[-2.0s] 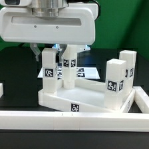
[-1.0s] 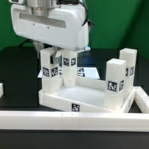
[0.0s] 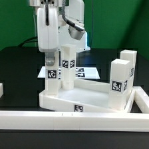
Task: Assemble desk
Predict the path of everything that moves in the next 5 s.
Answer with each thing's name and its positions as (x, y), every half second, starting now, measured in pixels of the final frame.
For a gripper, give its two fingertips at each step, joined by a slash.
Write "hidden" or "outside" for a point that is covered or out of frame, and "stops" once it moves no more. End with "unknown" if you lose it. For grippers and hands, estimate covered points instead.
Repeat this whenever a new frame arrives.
gripper: (50, 60)/(50, 64) (50, 60)/(53, 67) (45, 60)/(59, 67) (41, 61)/(66, 66) (40, 63)/(68, 65) (43, 64)/(63, 64) (47, 64)/(59, 64) (48, 63)/(59, 64) (50, 63)/(58, 66) (51, 62)/(58, 66) (53, 63)/(54, 66)

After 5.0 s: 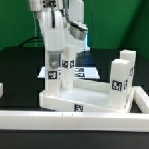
white desk leg: (52, 74) (52, 74) (52, 74) (52, 74) (53, 75) (53, 75) (54, 75) (54, 75) (53, 75) (57, 75) (56, 75)
gripper: (53, 63)/(54, 66) (55, 64)/(53, 67) (51, 62)/(58, 70) (46, 63)/(63, 69) (46, 64)/(71, 69) (42, 65)/(70, 68) (46, 66)/(64, 67) (48, 66)/(60, 67) (49, 65)/(58, 67) (54, 65)/(59, 68) (56, 65)/(57, 69)

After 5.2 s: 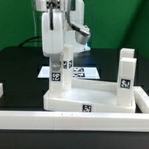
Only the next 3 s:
white desk leg: (56, 75) (53, 75) stops
gripper: (56, 65)/(56, 69) (58, 66)/(52, 69) (58, 66)/(47, 69) (64, 63)/(52, 69) (67, 61)/(59, 67) (67, 62)/(59, 68) (67, 62)/(59, 69)

